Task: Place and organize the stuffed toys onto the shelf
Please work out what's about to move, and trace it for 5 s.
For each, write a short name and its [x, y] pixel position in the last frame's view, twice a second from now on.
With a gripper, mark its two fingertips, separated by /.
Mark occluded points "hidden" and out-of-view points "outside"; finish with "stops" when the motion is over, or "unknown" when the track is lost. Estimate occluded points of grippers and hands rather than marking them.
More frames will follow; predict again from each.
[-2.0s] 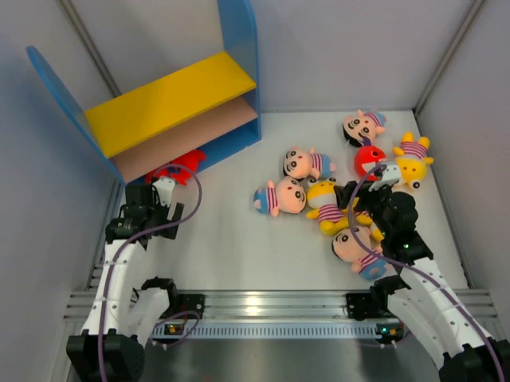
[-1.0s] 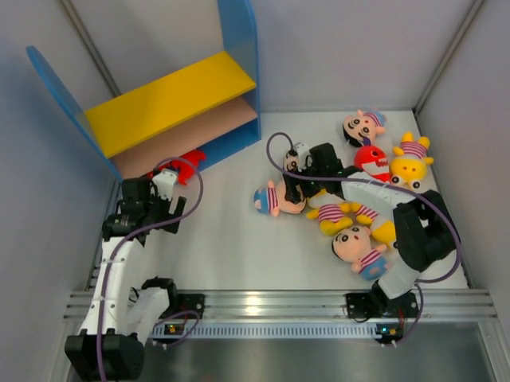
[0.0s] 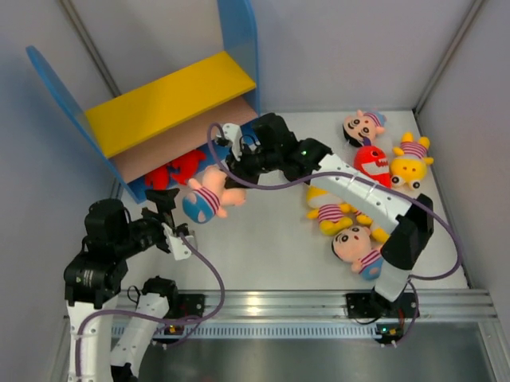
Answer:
boy doll with striped shirt and blue shorts: [215, 193] [202, 203] [184, 171] [135, 89] [124, 109] [115, 111] [111, 113] [109, 116] stops
robot's left gripper: [180, 190]/[187, 223] [186, 209]/[185, 229] [178, 183]/[178, 185] [142, 104]/[144, 105] [125, 121]/[127, 122] [114, 120]/[127, 128] [110, 119]/[130, 133] [109, 118]/[136, 140] [112, 111]/[141, 133] [132, 132]/[135, 134] [131, 140]/[135, 142]
robot's right gripper: [226, 184]/[227, 182] [209, 200]/[209, 198] [218, 178]/[231, 157] [277, 154]/[299, 139] [283, 162]/[305, 146] [286, 163]/[308, 147] [290, 161]/[313, 146] [288, 165]/[311, 150] [288, 165]/[310, 150] [287, 171]/[309, 156] [287, 173]/[308, 159]

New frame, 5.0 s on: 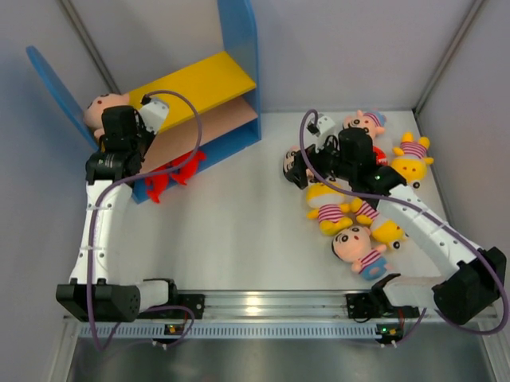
boy doll with striped shirt and blue shorts: [308, 165] [308, 165] [304, 161] [284, 128] [252, 85] [219, 60] [223, 63] [213, 64] stops
robot's left gripper: [131, 140]/[135, 142] [117, 138]/[123, 141] [126, 137]/[142, 145] [137, 148]/[157, 158] [132, 154]/[153, 163] [132, 157]/[153, 168] [131, 160]/[152, 172] [130, 160]/[152, 172] [136, 175]/[158, 186] [145, 190]/[165, 201] [139, 184]/[159, 194]
robot's right gripper: [287, 173]/[308, 159] [310, 162]/[333, 161] [314, 165]/[324, 168] [313, 158]/[314, 158] [271, 76]/[272, 77] [228, 77]/[229, 78] [232, 82]/[232, 83] [228, 81]/[239, 93] [315, 59]/[334, 70] [376, 109]/[392, 118] [367, 115]/[379, 124]

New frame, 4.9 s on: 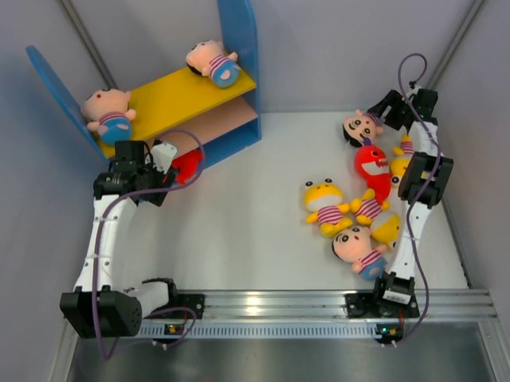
boy doll with striped shirt and blue shorts: [364, 127] [360, 131] [302, 143] [250, 182] [222, 218] [219, 217] [209, 190] [160, 97] [152, 89] [149, 94] [146, 98]
robot's left gripper: [142, 186]/[162, 196] [137, 182]/[157, 191] [144, 169]/[166, 180] [166, 172]/[186, 193] [186, 199]/[194, 227] [197, 212]/[199, 219] [191, 201]/[192, 204] [144, 112]/[148, 114] [134, 90]/[138, 90] [152, 109]/[155, 109] [153, 121]/[156, 120]
robot's right gripper: [367, 113]/[379, 121] [369, 123]/[370, 124] [337, 88]/[338, 88] [238, 166]/[237, 164] [206, 215]/[205, 213] [202, 214]/[201, 213] [204, 210]/[198, 189] [250, 163]/[261, 139] [253, 165]/[265, 143] [256, 171]/[269, 149] [259, 171]/[272, 150]

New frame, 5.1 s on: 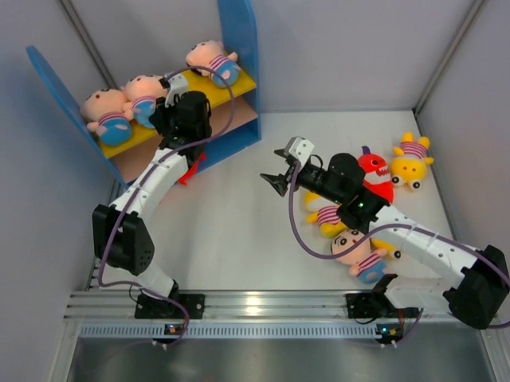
boy doll with striped shirt and blue shorts: [359, 255] [359, 255] [359, 255] [359, 255] [358, 254] [346, 247] [308, 213] [256, 185] [241, 169] [240, 155] [246, 150]
yellow frog plush with striped shirt: [328, 207] [328, 207] [328, 207] [328, 207] [327, 207] [324, 205] [309, 195] stops
robot's left gripper: [151, 119]/[153, 118] [153, 118]/[156, 117] [153, 119]/[166, 112] [147, 117]/[174, 106] [142, 115]/[173, 108] [176, 128]/[207, 139] [220, 180]/[238, 202] [221, 167]/[240, 191] [224, 162]/[232, 174] [229, 150]/[229, 151] [229, 139]/[230, 140]
robot's right gripper: [261, 173]/[274, 152] [271, 172]/[285, 152] [280, 166]/[302, 145] [347, 174]/[375, 178] [352, 226]/[379, 239] [347, 245]/[348, 246] [302, 202]/[303, 202] [240, 175]/[241, 176] [235, 165]/[236, 166] [237, 147]/[246, 153] [273, 167]/[287, 143]

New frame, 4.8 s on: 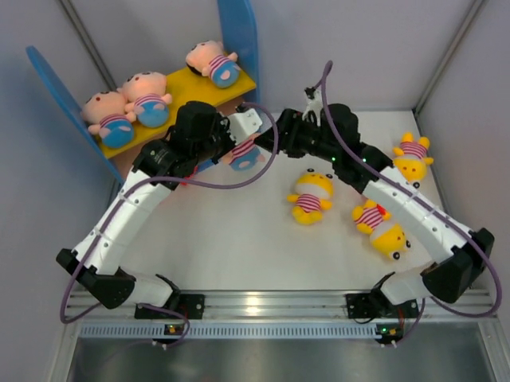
boy doll with striped shirt and blue shorts: [240, 145] [253, 157] [263, 167] [263, 172] [264, 173] [263, 172] [259, 170] [256, 151] [255, 148] [254, 159] [254, 165]
robot's left gripper: [226, 138]/[227, 139] [242, 154]/[242, 155] [249, 161]/[249, 162] [247, 164]/[247, 165] [247, 165]/[248, 166] [247, 165]/[247, 166] [234, 142]/[247, 172] [232, 138]/[247, 170] [237, 136]/[249, 169] [231, 160]/[236, 197] [238, 167]/[240, 193]
robot's right gripper: [254, 141]/[270, 143] [287, 195]/[289, 159] [283, 194]/[282, 162] [294, 188]/[294, 151] [288, 184]/[286, 156] [282, 176]/[281, 170] [279, 169]/[279, 168] [269, 156]/[269, 155] [258, 157]/[259, 156] [265, 169]/[265, 167] [264, 170]/[264, 168]

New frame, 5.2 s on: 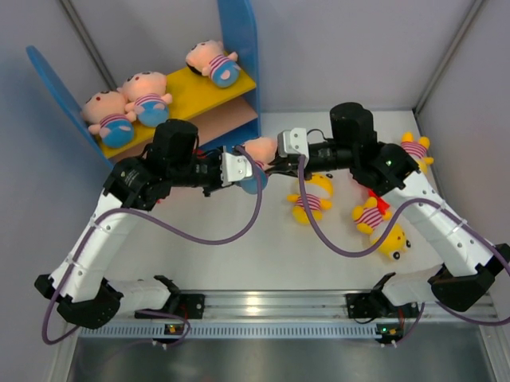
boy doll with striped shirt and blue shorts: [256, 164] [230, 113] [199, 65] [188, 66] [187, 74] stops
yellow frog plush with striped shirt: [311, 197] [311, 197] [311, 197] [311, 197] [311, 197] [311, 197] [311, 197] [311, 197] [308, 196] [279, 189] [209, 176]
robot's left gripper: [242, 178]/[242, 178] [222, 134]/[223, 136] [189, 77]/[189, 78] [185, 77]/[185, 78] [187, 92]/[187, 93] [179, 85]/[190, 102] [170, 82]/[189, 106] [159, 104]/[185, 127] [173, 183]/[193, 205] [187, 200]/[200, 226] [191, 195]/[203, 225]
robot's right gripper: [264, 170]/[264, 169] [271, 184]/[277, 148] [279, 183]/[289, 146] [282, 191]/[291, 155] [282, 193]/[290, 156] [281, 193]/[289, 157] [283, 183]/[300, 151] [329, 178]/[355, 179] [310, 199]/[329, 202] [292, 193]/[293, 193] [208, 181]/[209, 181]

